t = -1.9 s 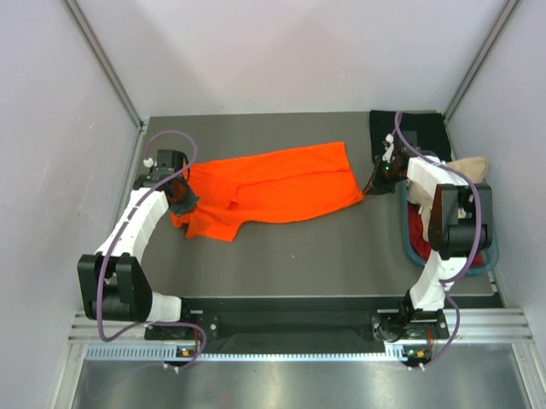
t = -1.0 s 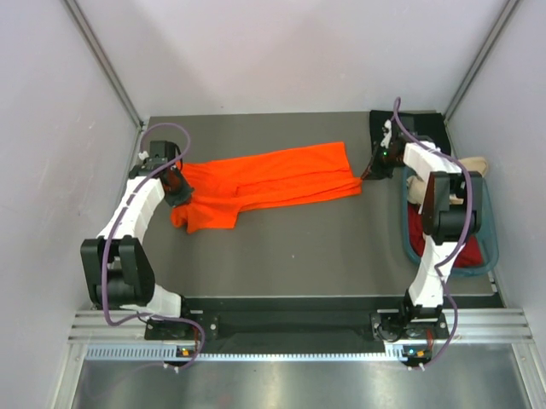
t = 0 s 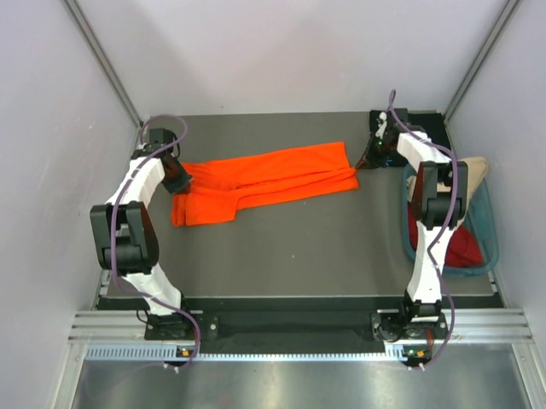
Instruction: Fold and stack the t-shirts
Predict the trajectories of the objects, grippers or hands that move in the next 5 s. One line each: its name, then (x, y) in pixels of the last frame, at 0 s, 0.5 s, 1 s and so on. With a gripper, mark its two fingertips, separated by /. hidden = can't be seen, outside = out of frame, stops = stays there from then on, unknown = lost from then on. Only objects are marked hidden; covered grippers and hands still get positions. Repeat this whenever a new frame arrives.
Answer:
robot's left gripper: (188, 192)/(188, 192) (190, 191)/(190, 191) (191, 185)/(191, 185) (191, 182)/(191, 182) (187, 185)/(192, 180) (184, 193)/(197, 183) (186, 216)/(200, 208) (185, 214)/(196, 209) (191, 206)/(191, 206) (209, 165)/(209, 165) (193, 166)/(209, 155)
robot's right gripper: (357, 168)/(357, 168) (356, 170)/(356, 170) (355, 166)/(355, 166) (355, 168)/(355, 168) (353, 166)/(354, 167) (349, 160)/(354, 162) (341, 177)/(347, 179) (342, 176)/(347, 177) (342, 176)/(347, 177) (341, 176)/(346, 177) (338, 184)/(342, 186)

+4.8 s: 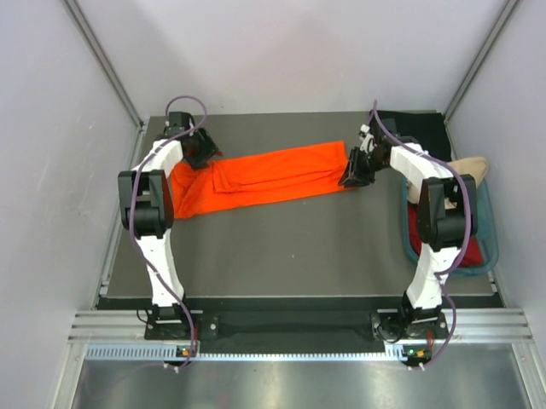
orange t-shirt: (261, 178) (261, 178) (261, 178) (261, 178) (261, 178) (261, 179) (261, 188) (263, 200) stops
robot's left gripper: (208, 165)/(221, 155) (171, 193)/(188, 182) (178, 237)/(193, 216) (176, 232)/(187, 215) (177, 223)/(183, 215) (179, 219)/(180, 218) (169, 224)/(169, 223) (161, 240)/(171, 225) (175, 211)/(189, 195) (210, 207)/(222, 197) (206, 210)/(217, 200)
robot's right gripper: (339, 185)/(344, 186) (332, 185)/(336, 186) (341, 190)/(348, 192) (351, 188)/(359, 192) (351, 183)/(359, 188) (351, 183)/(356, 185) (359, 201)/(359, 201) (360, 216)/(365, 218) (361, 196)/(369, 198) stops

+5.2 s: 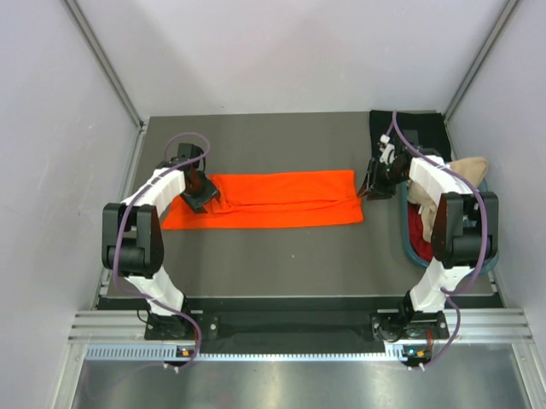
robot's left gripper: (207, 211)/(218, 202) (218, 203)/(218, 203) (240, 189)/(240, 189) (246, 180)/(252, 174) (205, 162)/(217, 154) (195, 188)/(208, 179) (195, 195)/(202, 190) (189, 203)/(194, 199) (188, 212)/(193, 208) stops
robot's right gripper: (360, 196)/(367, 198) (359, 196)/(367, 198) (358, 195)/(365, 197) (354, 190)/(360, 193) (300, 171)/(307, 173) (247, 177)/(255, 179) (242, 185)/(249, 187) (241, 190)/(244, 191) (253, 189)/(255, 189) (238, 168)/(239, 168) (215, 202)/(215, 202)

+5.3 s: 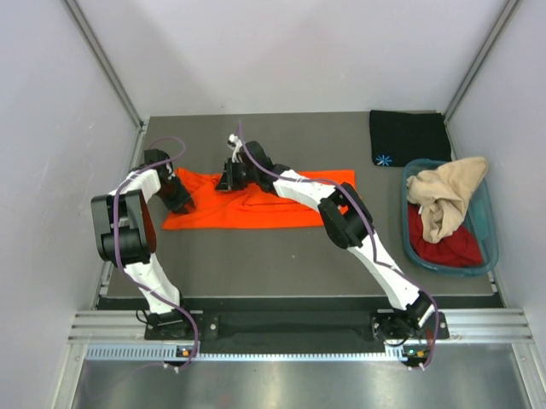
robot's left gripper: (189, 212)/(194, 207) (189, 212)/(194, 207) (189, 212)/(195, 207) (176, 205)/(190, 195) (164, 216)/(177, 206) (168, 226)/(180, 216) stops
robot's right gripper: (216, 190)/(216, 190) (233, 181)/(233, 181) (239, 176)/(240, 176) (240, 180)/(246, 180) (262, 210)/(268, 209) (334, 204)/(344, 204) (357, 215)/(364, 217) (359, 215)/(365, 217) (359, 217)/(364, 218) stops

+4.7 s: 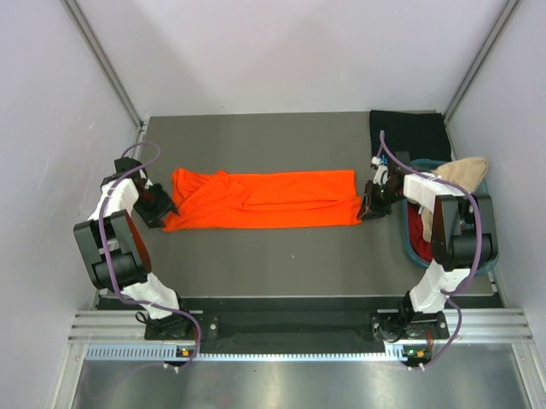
robot's left gripper: (166, 225)/(179, 215) (166, 224)/(179, 214) (166, 224)/(179, 216) (166, 226)/(174, 221) (166, 223)/(166, 223) (163, 227)/(163, 227) (162, 233)/(162, 233) (149, 232)/(164, 223) (195, 212)/(203, 208) (205, 227)/(213, 223) (207, 229)/(213, 226)
robot's right gripper: (359, 218)/(361, 218) (359, 219)/(361, 220) (360, 219)/(360, 220) (361, 219)/(361, 219) (362, 220)/(362, 220) (364, 224)/(364, 224) (365, 226)/(365, 226) (370, 223)/(374, 224) (310, 199)/(316, 198) (253, 216)/(259, 216) (250, 218)/(256, 218)

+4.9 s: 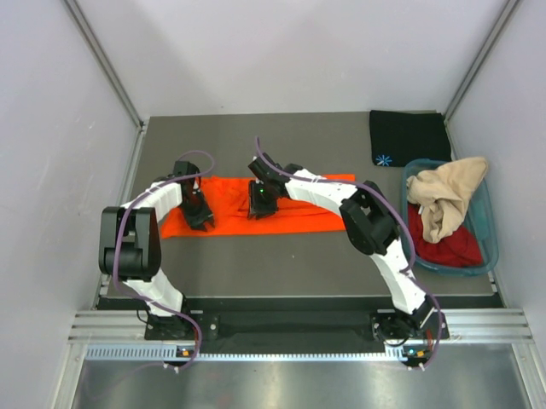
robot's left gripper: (207, 229)/(213, 226) (207, 229)/(213, 226) (206, 227)/(213, 224) (241, 222)/(247, 219) (254, 215)/(259, 211) (256, 213)/(261, 209) (245, 211)/(258, 202) (177, 219)/(191, 202) (174, 242)/(184, 222) (168, 239)/(175, 224) (169, 219)/(169, 219)
robot's right gripper: (250, 218)/(256, 218) (250, 208)/(257, 208) (258, 195)/(265, 194) (276, 208)/(281, 207) (293, 208)/(294, 208) (300, 204)/(301, 204) (304, 199)/(305, 199) (308, 194)/(313, 194) (316, 194)/(322, 194) (324, 202)/(330, 202) (338, 199)/(345, 200)

